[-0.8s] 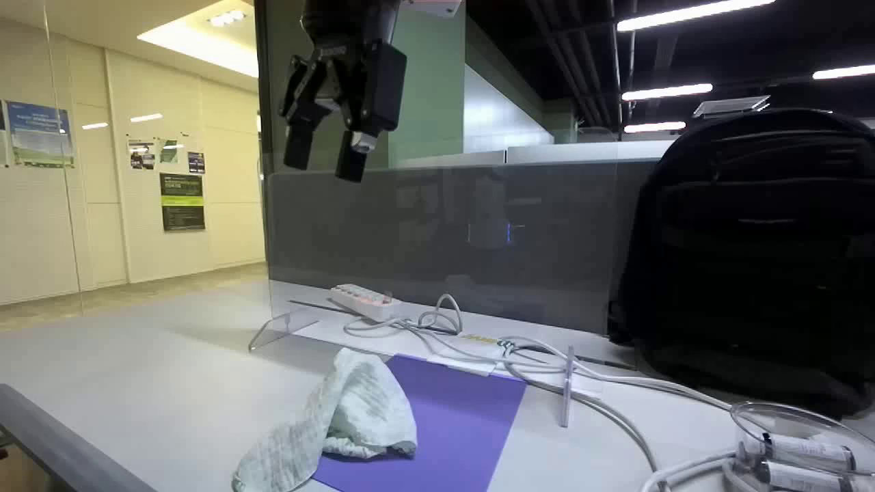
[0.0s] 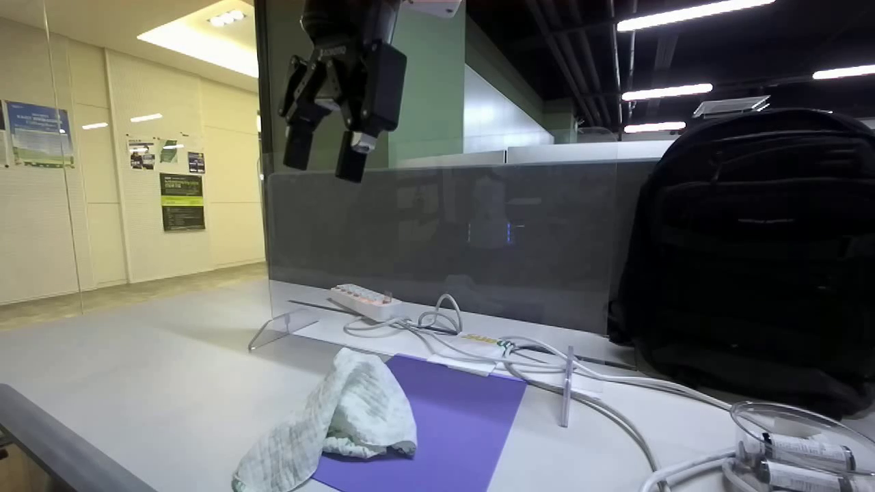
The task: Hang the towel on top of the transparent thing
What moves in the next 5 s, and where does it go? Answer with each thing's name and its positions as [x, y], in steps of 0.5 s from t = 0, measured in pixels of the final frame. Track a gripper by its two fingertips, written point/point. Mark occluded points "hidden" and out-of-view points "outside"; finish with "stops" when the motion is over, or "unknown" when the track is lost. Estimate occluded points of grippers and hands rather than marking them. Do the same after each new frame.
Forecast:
pale green patterned towel: [335, 421] [335, 421] [335, 421] [335, 421] [335, 421] [344, 412] [353, 403] [365, 378] [377, 353] [367, 295] [369, 223]
black robot gripper: [295, 165]/[349, 178] [302, 239]/[351, 264] [308, 312]/[354, 350] [314, 353]/[353, 389] [321, 372]/[349, 398] [339, 355]/[355, 370] [357, 339]/[362, 342] [364, 312]/[369, 315] [371, 285]/[375, 288] [364, 229]/[368, 231] [373, 162]/[377, 163]

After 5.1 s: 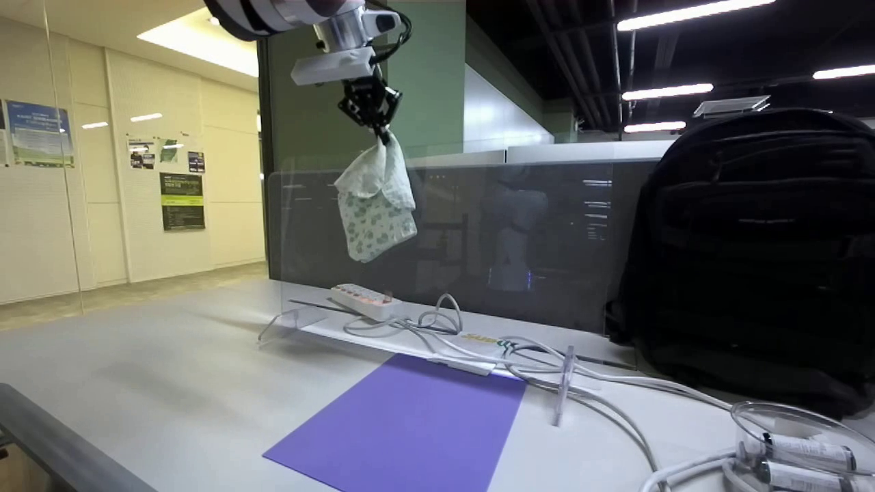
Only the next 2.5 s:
pale green patterned towel: [376, 201] [381, 149] [387, 155] stops
black robot gripper: [383, 142]/[387, 142] [417, 122]/[423, 122] [419, 125]/[424, 124] [411, 127]/[416, 126] [400, 148]/[406, 148] [388, 135]/[394, 134]

